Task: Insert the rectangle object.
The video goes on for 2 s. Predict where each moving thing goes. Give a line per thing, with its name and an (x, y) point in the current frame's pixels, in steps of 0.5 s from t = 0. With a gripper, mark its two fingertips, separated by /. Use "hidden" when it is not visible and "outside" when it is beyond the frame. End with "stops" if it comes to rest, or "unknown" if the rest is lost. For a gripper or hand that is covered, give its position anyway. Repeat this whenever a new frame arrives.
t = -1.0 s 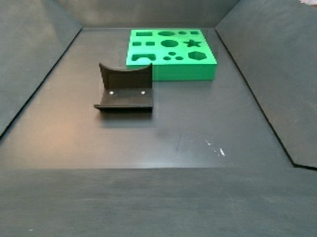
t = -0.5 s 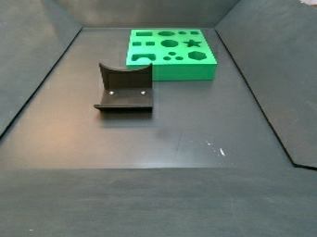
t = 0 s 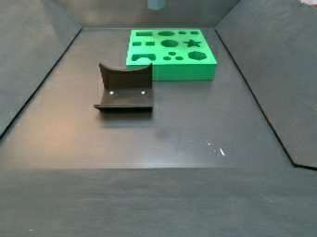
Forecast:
blue rectangular block: (157, 3) (156, 8) (154, 11) (153, 13) (149, 16)
robot gripper: outside outside (159, 3)/(150, 1) (156, 7)/(150, 4) (152, 13)/(148, 9)

